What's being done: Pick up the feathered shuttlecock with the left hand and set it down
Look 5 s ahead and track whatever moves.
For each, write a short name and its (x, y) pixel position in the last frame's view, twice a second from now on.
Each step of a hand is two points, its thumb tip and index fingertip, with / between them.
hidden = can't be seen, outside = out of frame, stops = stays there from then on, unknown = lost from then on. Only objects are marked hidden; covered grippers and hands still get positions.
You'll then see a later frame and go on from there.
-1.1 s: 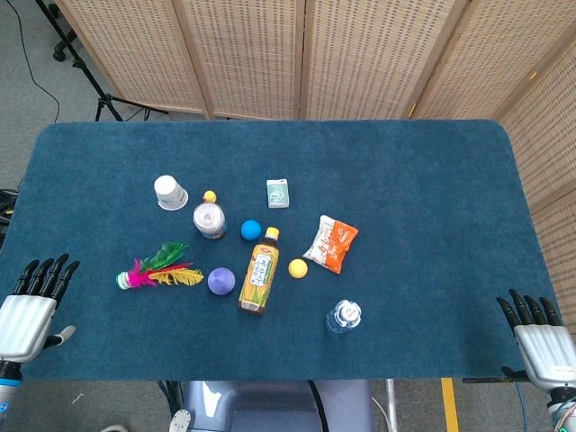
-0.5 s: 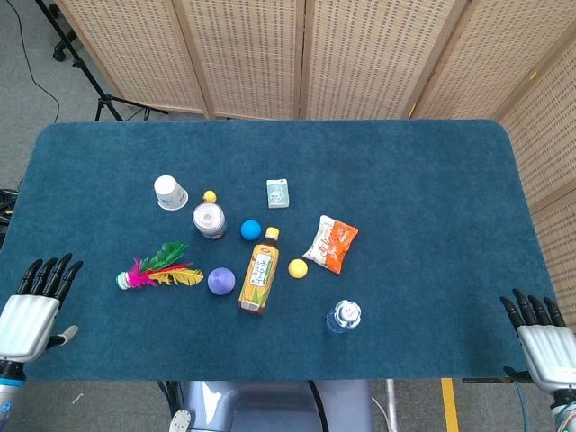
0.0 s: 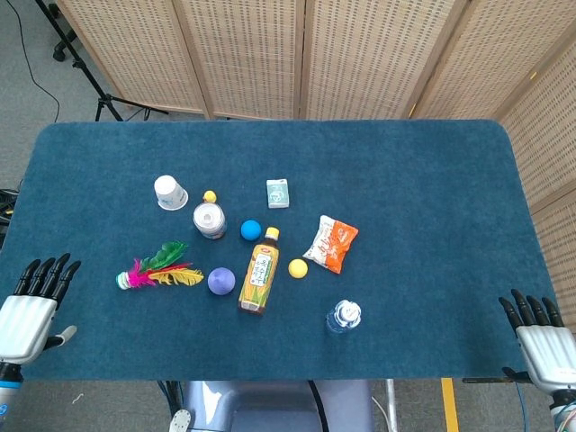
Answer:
colorful feathered shuttlecock: (161, 269) (161, 269) (161, 269) (161, 269) (161, 269) (161, 269) (164, 267) (171, 254) (181, 253) (183, 256) (182, 259)
left robot hand: (75, 328)/(79, 263) (78, 324)/(83, 261) (108, 304)/(111, 257) (168, 286)/(170, 251) (182, 282)/(183, 259) (179, 276)/(180, 262) (181, 271)/(182, 262) (180, 259)/(179, 251) (171, 256)/(170, 249) (167, 264)/(162, 223) (145, 283)/(146, 219)

